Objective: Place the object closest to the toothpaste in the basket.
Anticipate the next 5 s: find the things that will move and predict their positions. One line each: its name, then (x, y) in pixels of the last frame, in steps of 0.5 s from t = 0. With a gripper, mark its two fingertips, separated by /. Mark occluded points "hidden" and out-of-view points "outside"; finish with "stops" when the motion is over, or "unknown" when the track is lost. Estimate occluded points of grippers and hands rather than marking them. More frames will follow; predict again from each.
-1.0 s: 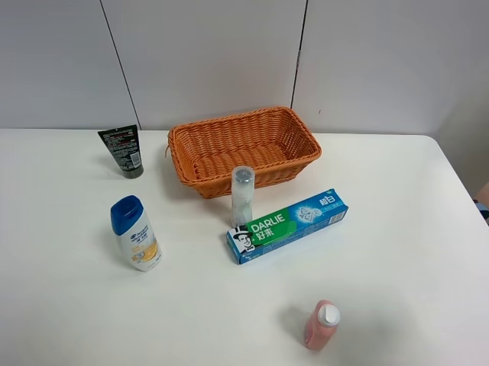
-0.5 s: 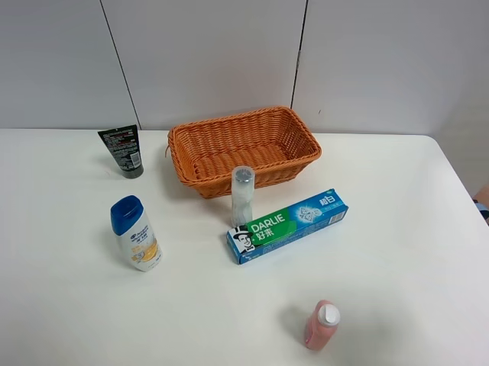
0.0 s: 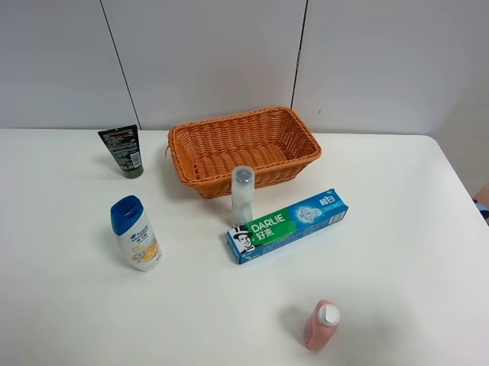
white bottle with clear cap: (242, 198) (242, 198) (242, 198) (242, 198) (242, 198) (242, 198) (238, 194) (232, 194) (230, 170) (257, 118) (272, 115)
black robot gripper: outside outside (358, 184)/(396, 199) (273, 216)/(295, 231) (232, 215)/(247, 233) (217, 209)/(230, 227) (208, 202)/(218, 220) (204, 204)/(207, 212) (202, 182)/(205, 189) (230, 131)/(234, 139) (251, 122)/(256, 131)

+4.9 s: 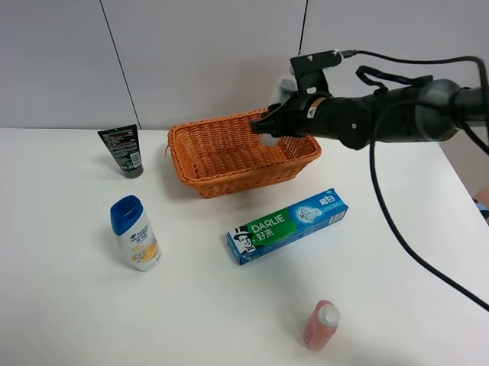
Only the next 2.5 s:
white bottle with clear cap: (278, 111) (241, 132) (222, 158) stops

